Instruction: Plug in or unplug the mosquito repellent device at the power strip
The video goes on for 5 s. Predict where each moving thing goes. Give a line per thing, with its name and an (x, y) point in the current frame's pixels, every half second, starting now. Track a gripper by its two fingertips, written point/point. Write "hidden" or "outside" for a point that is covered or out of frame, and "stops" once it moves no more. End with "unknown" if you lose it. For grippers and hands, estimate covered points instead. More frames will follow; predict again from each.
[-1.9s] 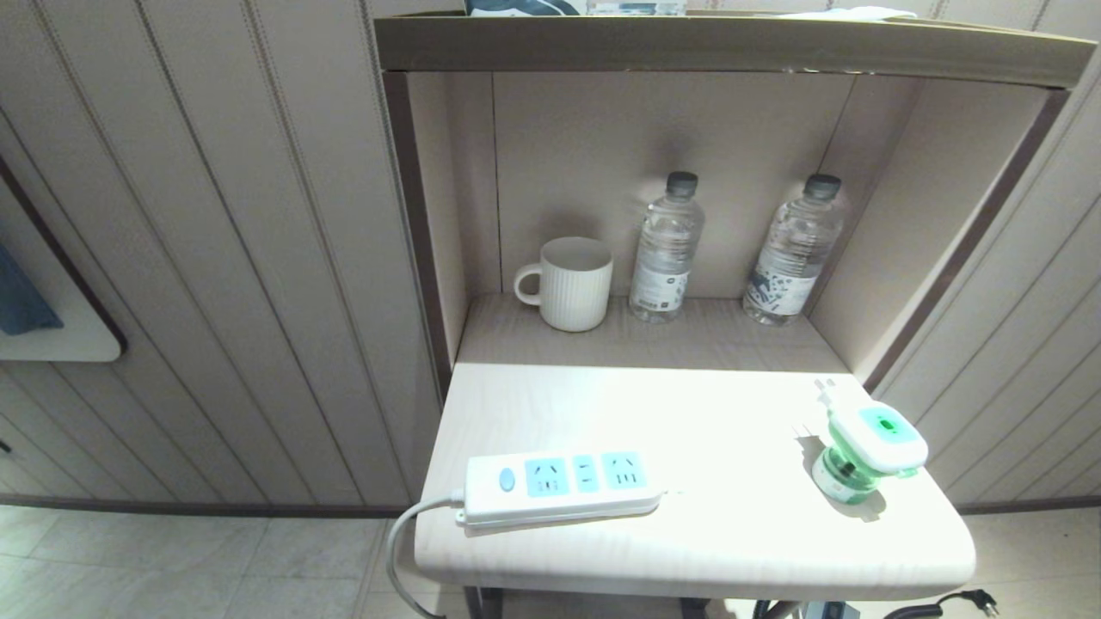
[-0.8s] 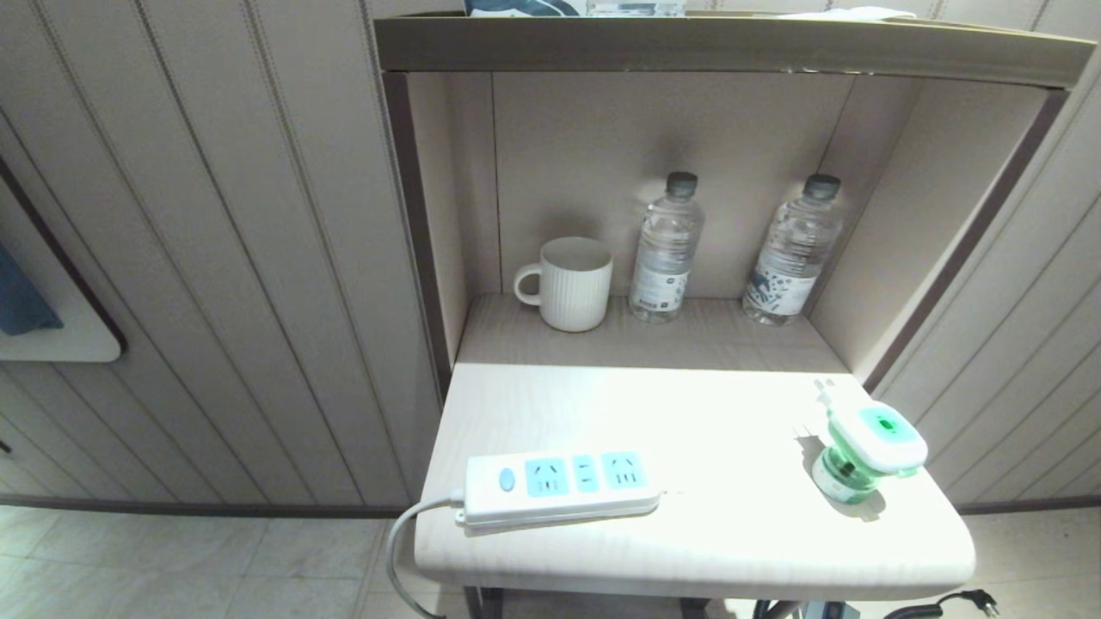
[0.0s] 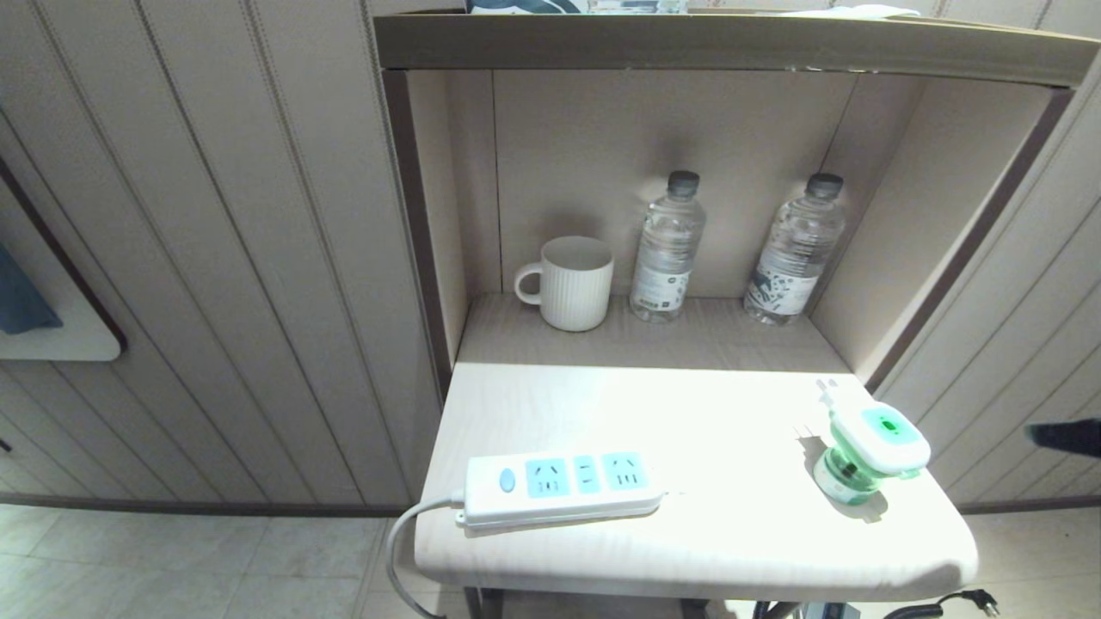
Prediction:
robot's right gripper: (1020, 446)/(1024, 445) (935, 428)/(938, 428) (966, 389)/(970, 388) (939, 403)/(967, 400) (894, 446)/(974, 433) (848, 428)/(945, 414) (828, 466)/(927, 446) (793, 446)/(893, 431) (788, 434)/(888, 423) (790, 436)/(884, 426) (808, 434)/(863, 428)

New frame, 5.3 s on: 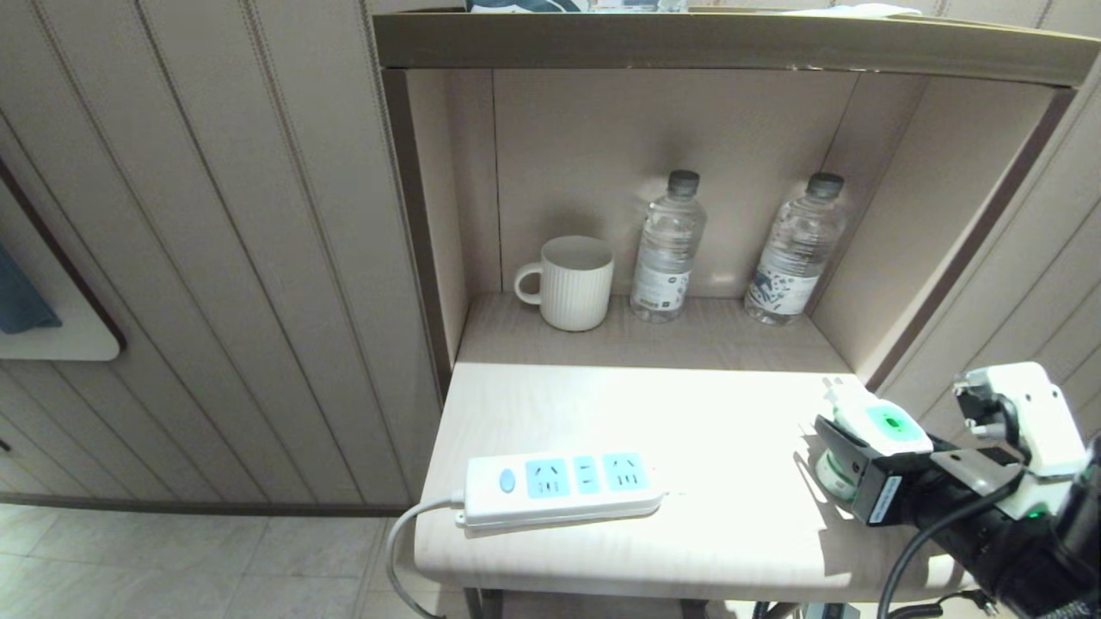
green and white mosquito repellent device: (872, 444) (878, 379) (888, 369) (822, 374) (754, 398) (745, 416) (728, 454) (696, 486) (674, 509) (688, 550) (721, 576)
white power strip with blue sockets: (563, 487) (563, 487) (563, 487) (563, 487) (563, 487) (563, 492) (562, 516) (559, 549) (557, 564) stops
robot's right gripper: (807, 431)/(861, 426) (818, 357)/(875, 360) (836, 353)/(899, 352) (755, 362)/(815, 359) (673, 411)/(729, 396) (689, 430)/(745, 407) (668, 462)/(724, 435) (641, 494)/(691, 462) (623, 521)/(664, 482) (646, 577)/(669, 518) outside/(702, 563)

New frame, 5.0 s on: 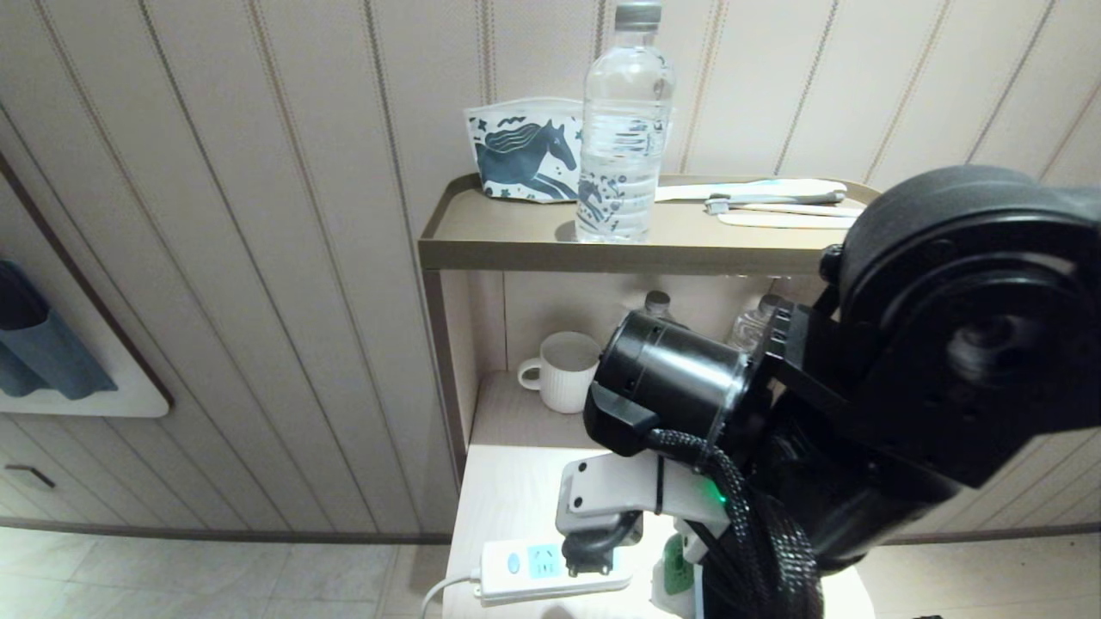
green and white mosquito repellent device: (721, 576) (698, 526) (661, 469) (656, 469) (658, 488) (677, 502) (656, 524) (633, 521) (633, 517) (636, 527) (617, 537)
robot's right gripper: outside/(702, 563) (667, 597)/(672, 516) (617, 508)/(629, 444) (627, 521)/(634, 453) (638, 550)/(636, 480) (665, 562)/(652, 492) (638, 579)/(624, 509) (628, 595)/(611, 527) (631, 588)/(610, 522) (643, 599)/(618, 533) (630, 609)/(607, 546)

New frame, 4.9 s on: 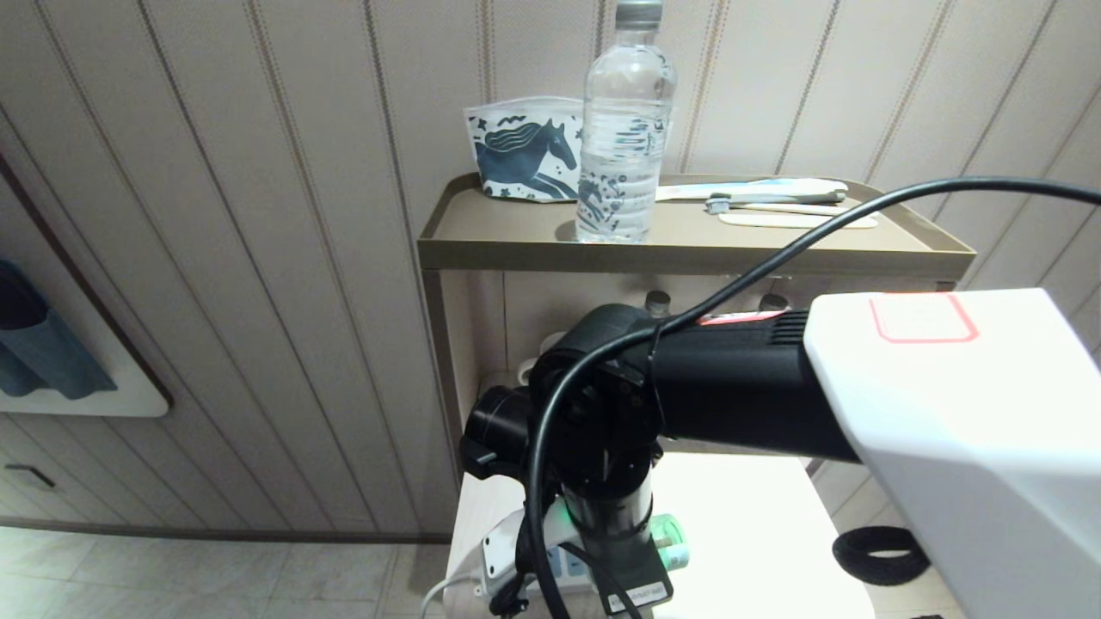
green and white mosquito repellent device: (619, 538) (602, 533) (585, 527) (583, 517) (588, 515) (599, 520) (602, 524) (594, 525) stops
robot's right gripper: (633, 609)/(609, 546) (600, 598)/(581, 539) (594, 584)/(576, 527) (595, 573)/(577, 518) (597, 571)/(580, 515) (616, 583)/(596, 526) (615, 585)/(595, 527) (607, 585)/(588, 528) (604, 589)/(586, 532) (596, 585)/(578, 529) (595, 583)/(578, 528)

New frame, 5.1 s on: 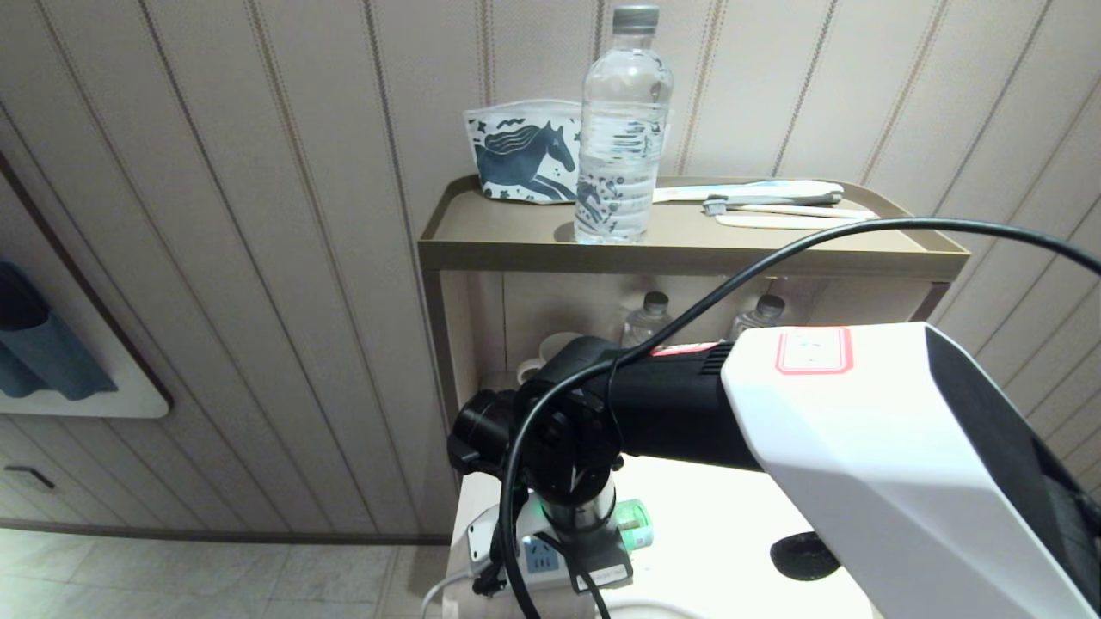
green and white mosquito repellent device: (587, 524) (587, 524) (582, 520) (581, 516) (580, 513) (579, 507) (570, 494) (555, 474) (552, 476) (569, 479) (588, 482)
white power strip with blue sockets: (554, 564) (554, 564) (549, 558) (546, 553) (541, 550) (535, 547) (529, 545) (525, 543) (525, 543) (531, 547) (538, 551)
robot's right gripper: (595, 583)/(578, 528) (595, 584)/(578, 529) (589, 577)/(573, 522) (589, 573)/(573, 519) (589, 569)/(574, 514) (593, 565)/(577, 510) (568, 537)/(557, 484) (550, 512)/(545, 461) (550, 514)/(545, 465) (565, 511)/(560, 463) (589, 523)/(581, 473)

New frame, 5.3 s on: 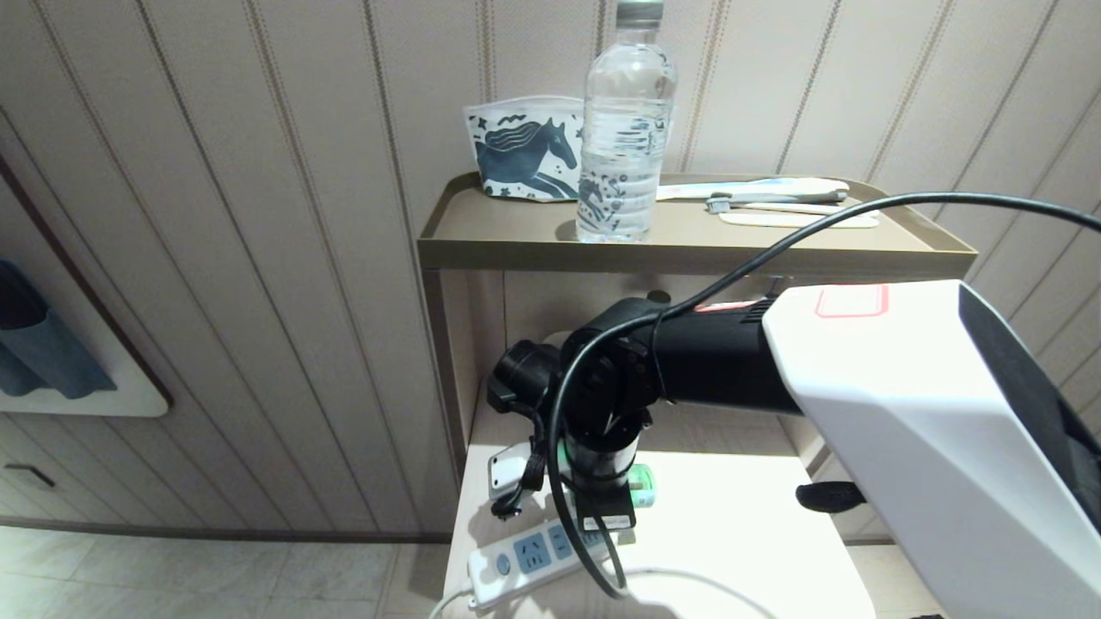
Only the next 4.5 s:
green and white mosquito repellent device: (599, 483) (610, 490) (600, 481) (584, 475) (567, 469) (579, 474) (585, 474) (586, 464) (588, 445) (591, 448)
white power strip with blue sockets: (542, 554) (532, 544) (524, 540) (523, 541) (523, 542) (522, 530) stops
robot's right gripper: (600, 531)/(590, 480) (612, 540)/(601, 488) (603, 531)/(594, 479) (554, 497)/(553, 448) (558, 505)/(555, 458) (582, 517)/(576, 469) (582, 517)/(577, 468) (575, 497)/(572, 450) (566, 461)/(566, 413) (575, 481)/(572, 429)

